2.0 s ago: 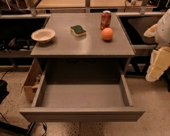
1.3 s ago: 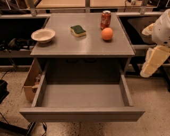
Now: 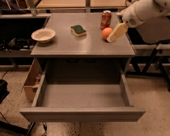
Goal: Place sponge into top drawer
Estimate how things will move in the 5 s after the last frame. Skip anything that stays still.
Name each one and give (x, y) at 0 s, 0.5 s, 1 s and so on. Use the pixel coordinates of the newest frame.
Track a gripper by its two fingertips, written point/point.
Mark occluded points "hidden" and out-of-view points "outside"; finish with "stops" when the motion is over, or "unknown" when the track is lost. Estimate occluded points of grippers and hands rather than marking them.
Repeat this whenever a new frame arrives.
robot gripper with yellow fingers: (109, 40)/(118, 14) (107, 40)/(117, 14) (102, 37)/(112, 14) (95, 33)/(105, 13) (87, 29)/(99, 11) (81, 30)/(94, 14) (78, 32)/(91, 16) (75, 33)/(87, 18) (74, 33)/(84, 21) (74, 33)/(82, 23) (74, 34)/(79, 26)

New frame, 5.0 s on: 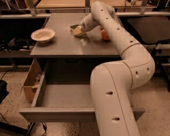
green and yellow sponge: (79, 30) (79, 30) (87, 28) (99, 28) (109, 33) (114, 41) (119, 49) (115, 52) (112, 57) (111, 62) (106, 67)
robot gripper with yellow fingers: (74, 34)/(79, 26) (75, 34)/(79, 26) (84, 32)/(88, 24) (97, 32)/(102, 23) (108, 39)/(114, 28) (114, 48)/(119, 36) (119, 58)/(124, 44) (115, 61)/(120, 47) (113, 66)/(117, 53) (111, 70)/(115, 57) (107, 75)/(110, 62)

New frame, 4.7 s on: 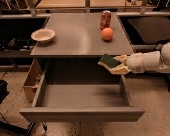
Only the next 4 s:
green and yellow sponge: (110, 63) (104, 68) (98, 74) (89, 84) (86, 88) (86, 89) (85, 91) (85, 93) (85, 93)
robot gripper with yellow fingers: (110, 71)/(114, 58) (105, 76)/(108, 63) (100, 81)/(102, 68) (91, 90)/(92, 78) (87, 95)/(88, 82) (87, 96)/(88, 83) (87, 97)/(88, 84) (90, 100)/(90, 77) (93, 94)/(92, 70)

